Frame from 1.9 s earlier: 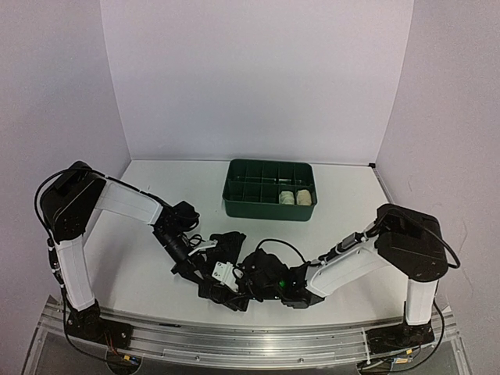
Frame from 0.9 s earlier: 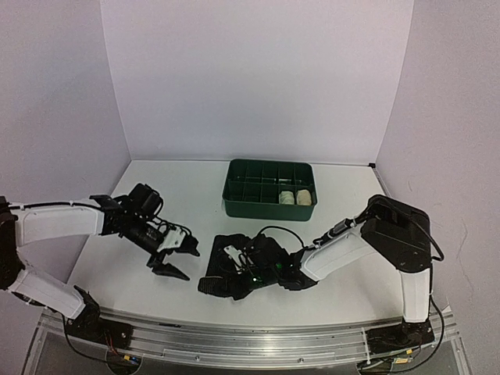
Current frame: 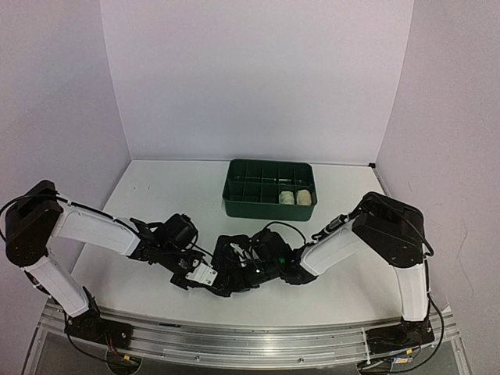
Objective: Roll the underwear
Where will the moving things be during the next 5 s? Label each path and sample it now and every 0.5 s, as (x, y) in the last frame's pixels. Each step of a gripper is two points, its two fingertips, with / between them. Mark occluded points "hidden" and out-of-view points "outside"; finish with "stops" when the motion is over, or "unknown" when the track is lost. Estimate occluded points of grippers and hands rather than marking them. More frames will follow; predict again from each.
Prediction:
black striped underwear: (227, 265) (223, 270) (218, 275) (218, 275) (219, 278) (221, 278) (223, 277) (225, 276) (225, 276) (224, 277) (222, 279)
robot's left gripper: (212, 281)/(209, 286) (215, 291)/(213, 294) (210, 292)/(209, 294) (209, 292)/(208, 294) (195, 256)/(188, 272) (209, 265)/(198, 291) (209, 278)/(203, 291) (209, 283)/(208, 286) (209, 284)/(207, 288) (213, 282)/(212, 286) (215, 296)/(213, 298)
robot's right gripper: (217, 289)/(218, 288) (227, 296)/(240, 283) (218, 308)/(224, 283) (213, 300)/(214, 291) (215, 294)/(216, 292) (213, 284)/(214, 284) (214, 284)/(215, 284) (221, 279)/(231, 279) (250, 268)/(265, 274) (236, 265)/(236, 265) (228, 260)/(233, 262)

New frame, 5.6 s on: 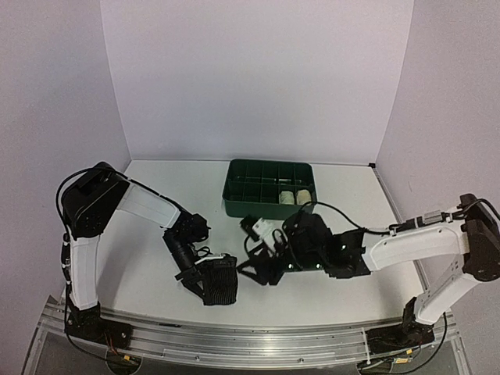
robot's left gripper: (211, 298)/(210, 300) (211, 297)/(210, 299) (209, 297)/(208, 299) (207, 296)/(206, 298) (206, 284)/(197, 294) (194, 264)/(183, 286) (205, 274)/(198, 287) (204, 283)/(202, 286) (208, 292)/(206, 294) (209, 294)/(208, 296) (203, 259)/(197, 273)
robot's right gripper: (237, 269)/(248, 257) (220, 305)/(220, 285) (217, 299)/(217, 298) (217, 303)/(218, 291) (216, 295)/(216, 294) (209, 286)/(210, 286) (211, 282)/(212, 282) (226, 278)/(235, 274) (219, 304)/(223, 286) (215, 296)/(216, 287) (218, 285)/(220, 283)

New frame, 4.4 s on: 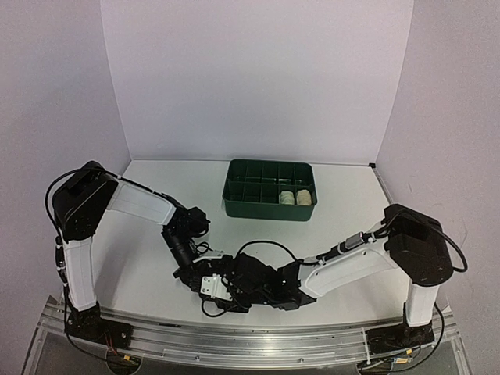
black striped underwear: (215, 282) (219, 284) (226, 280) (227, 280) (228, 280) (227, 284) (221, 293) (216, 294) (226, 280) (254, 253) (266, 203)
robot's left gripper: (209, 294)/(208, 296) (208, 275)/(202, 286) (219, 265)/(208, 286) (220, 274)/(213, 286) (220, 279)/(218, 282) (217, 284)/(216, 288) (218, 296)/(218, 298) (220, 297)/(220, 298) (220, 294)/(220, 297) (197, 200)/(200, 204) (175, 191)/(181, 192)
robot's right gripper: (214, 298)/(217, 281) (216, 289)/(217, 287) (221, 279)/(222, 279) (221, 279)/(222, 279) (223, 278)/(229, 274) (243, 277)/(251, 262) (220, 306)/(221, 284) (223, 309)/(225, 287) (227, 299)/(228, 295) (250, 265)/(254, 262) (271, 169)/(276, 169)

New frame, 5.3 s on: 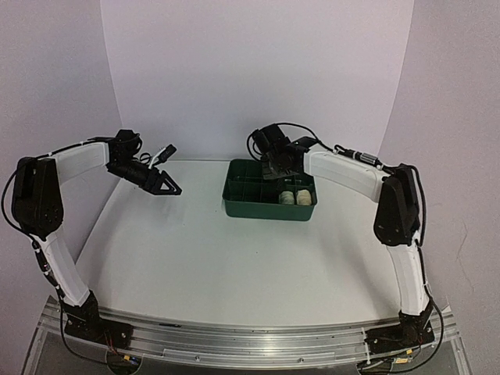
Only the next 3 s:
black striped underwear: (272, 173) (268, 192) stops
robot's left gripper: (174, 190)/(180, 192) (173, 192)/(180, 195) (173, 193)/(180, 195) (173, 193)/(180, 195) (173, 193)/(180, 195) (147, 181)/(156, 183) (98, 197)/(122, 198)
robot's right gripper: (277, 167)/(282, 166) (268, 190)/(273, 188) (269, 199)/(274, 199) (262, 195)/(278, 197) (261, 190)/(271, 189) (282, 177)/(304, 175) (370, 232)/(395, 233)

